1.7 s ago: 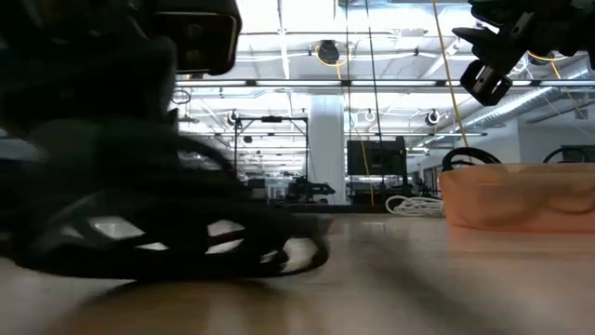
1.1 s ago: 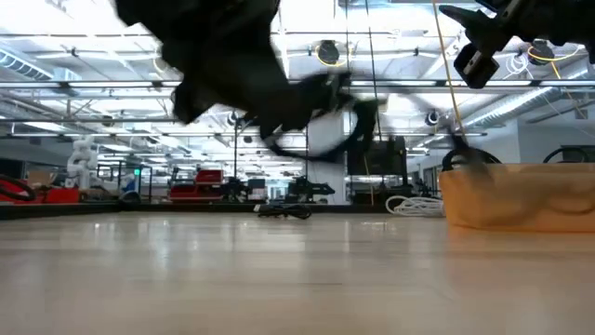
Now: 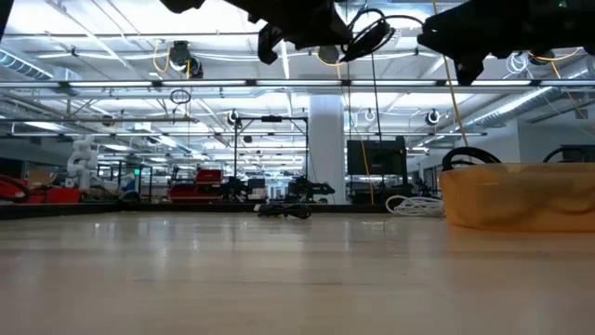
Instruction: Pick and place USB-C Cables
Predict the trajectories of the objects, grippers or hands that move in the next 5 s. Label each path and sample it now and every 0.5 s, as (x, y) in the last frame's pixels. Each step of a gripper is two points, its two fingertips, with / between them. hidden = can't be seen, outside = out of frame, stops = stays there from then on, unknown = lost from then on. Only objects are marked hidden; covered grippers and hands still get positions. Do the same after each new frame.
coiled black cable: (372, 33) (373, 18) (374, 2) (374, 2) (379, 7) (394, 19) (408, 30) (462, 100) (525, 130) (548, 144) (535, 148)
robot's left gripper: (350, 37)/(350, 37) (361, 3)/(361, 3) outside outside (363, 0)/(363, 0) (362, 3)/(364, 1) outside (323, 85)/(336, 81) (300, 117)/(313, 115) (299, 119)/(311, 117) (287, 150)/(298, 148)
robot's right gripper: (431, 22)/(424, 35) outside outside outside outside outside (398, 23)/(398, 25) (463, 85)/(462, 86) (539, 92)/(537, 94) (555, 144)/(552, 149) (532, 127)/(532, 143)

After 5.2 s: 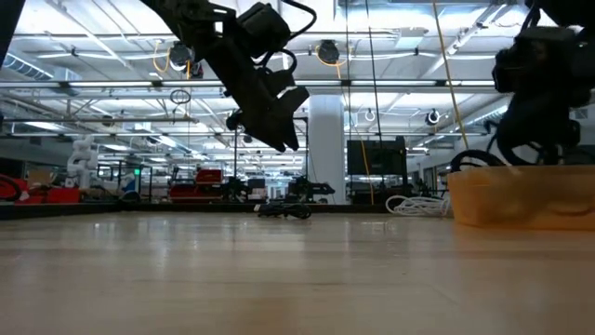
coiled black cable: (527, 149) (530, 163) (533, 154) (501, 143) (504, 141) (513, 148) (520, 157) (528, 166) stops
robot's left gripper: (286, 149)/(298, 147) (288, 149)/(299, 148) (290, 152)/(301, 150) (287, 155)/(298, 153) (289, 154)/(299, 152) (289, 154)/(299, 152) (294, 151)/(304, 148) (285, 161)/(292, 159) (269, 176)/(274, 174) (268, 198)/(270, 200) (262, 211)/(263, 213)
robot's right gripper: (492, 128)/(496, 138) (523, 155)/(526, 160) (522, 128)/(524, 134) (497, 112)/(498, 116) (502, 122)/(502, 122) (528, 124)/(528, 125) (546, 139)/(544, 141) (504, 95)/(505, 99) (454, 53)/(455, 62) (447, 44)/(447, 53) (446, 46)/(446, 54)

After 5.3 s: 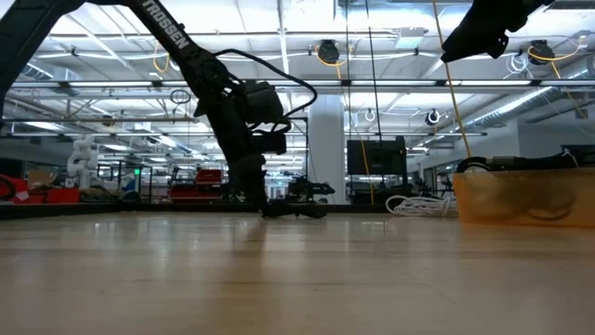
bundled black cable: (292, 209) (294, 206) (344, 122) (386, 50) (392, 24) (392, 17) (392, 13) (410, 26) (452, 59) (495, 93) (541, 130)
robot's left gripper: (267, 210)/(267, 211) (268, 206)/(268, 206) (312, 158)/(312, 158) (369, 61)/(369, 60) (379, 37)/(379, 37) (381, 31)/(381, 31) (382, 28)/(382, 27) (376, 30)/(379, 24) (366, 50)/(373, 38) (359, 68)/(366, 56) (358, 68)/(366, 56)
robot's right gripper: (446, 46)/(446, 55) (444, 51)/(444, 60) (418, 73)/(418, 81) (416, 44)/(414, 55) outside/(419, 8) outside outside outside (418, 33)/(418, 34) (467, 66)/(467, 66) (517, 113)/(517, 113)

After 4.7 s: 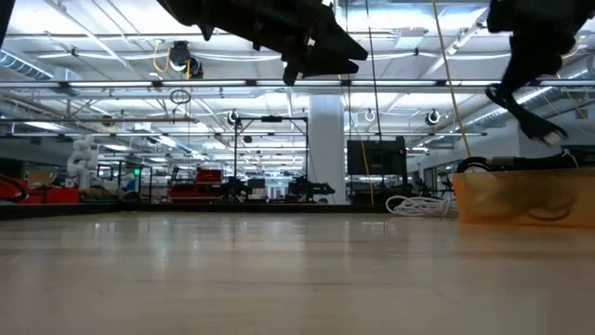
coiled black cable: (528, 167) (534, 174) (541, 183) stops
bundled black cable: (526, 115) (550, 140) (556, 170) (557, 167) (558, 164) (558, 164) (558, 164) (564, 162) (568, 160) stops
robot's left gripper: (358, 68)/(366, 57) (358, 68)/(366, 56) (358, 68)/(366, 57) (358, 69)/(366, 58) (357, 73)/(364, 62) (355, 76)/(363, 66) (355, 76)/(363, 66) (354, 78)/(362, 67) (351, 85)/(359, 75) stops
robot's right gripper: (497, 90)/(497, 90) (520, 124)/(520, 124) (527, 156)/(527, 155) (521, 154)/(518, 155) (502, 134)/(502, 135) (459, 124)/(464, 119) (463, 153)/(469, 148) (465, 173)/(470, 169) (460, 175)/(463, 175) (405, 164)/(411, 165) (419, 184)/(425, 183)

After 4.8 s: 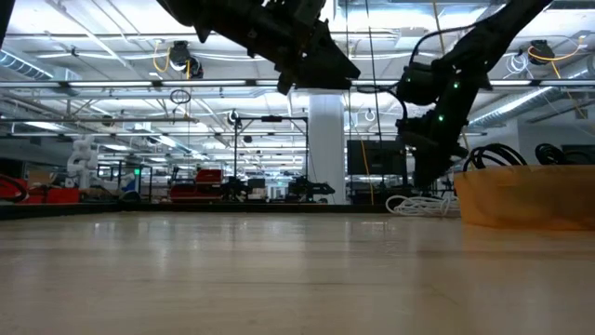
bundled black cable: (570, 159) (568, 159) (567, 159) (566, 159) (566, 159) (566, 159) (569, 167) (570, 171) stops
bundled white cable: (425, 207) (422, 192) (419, 177) (420, 148) (426, 99) (493, 112) (535, 142) (541, 152) stops
robot's left gripper: (351, 85)/(358, 76) (349, 88)/(357, 79) (348, 90)/(356, 81) (348, 91)/(355, 81) (348, 91)/(356, 80) (347, 92)/(356, 80) (347, 92)/(356, 80) (347, 92)/(356, 80) (347, 92)/(356, 81) (331, 71)/(338, 59) (322, 61)/(329, 49)
robot's right gripper: (415, 175)/(420, 174) (419, 193)/(424, 193) (420, 189)/(420, 189) (399, 121)/(399, 121) (404, 67)/(404, 67) (458, 98)/(458, 98) (521, 137)/(521, 137) (518, 141)/(517, 143) (520, 144)/(518, 149) (533, 140)/(531, 145) (519, 116)/(518, 123)

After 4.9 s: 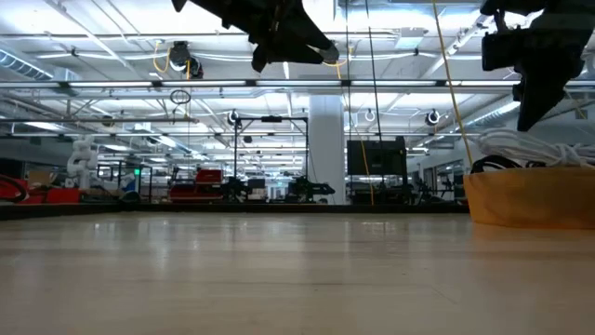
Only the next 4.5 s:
robot's left gripper: (323, 59)/(330, 47) (293, 59)/(299, 49) (214, 46)/(222, 41) (150, 27)/(158, 20) (117, 107)/(127, 100) (125, 152)/(132, 142) (131, 158)/(134, 147) (128, 166)/(131, 157) (126, 170)/(128, 161) (126, 170)/(128, 161)
robot's right gripper: (517, 116)/(516, 122) (484, 85)/(481, 94) (435, 55)/(431, 66) (437, 74)/(431, 87) (440, 82)/(434, 95) stops

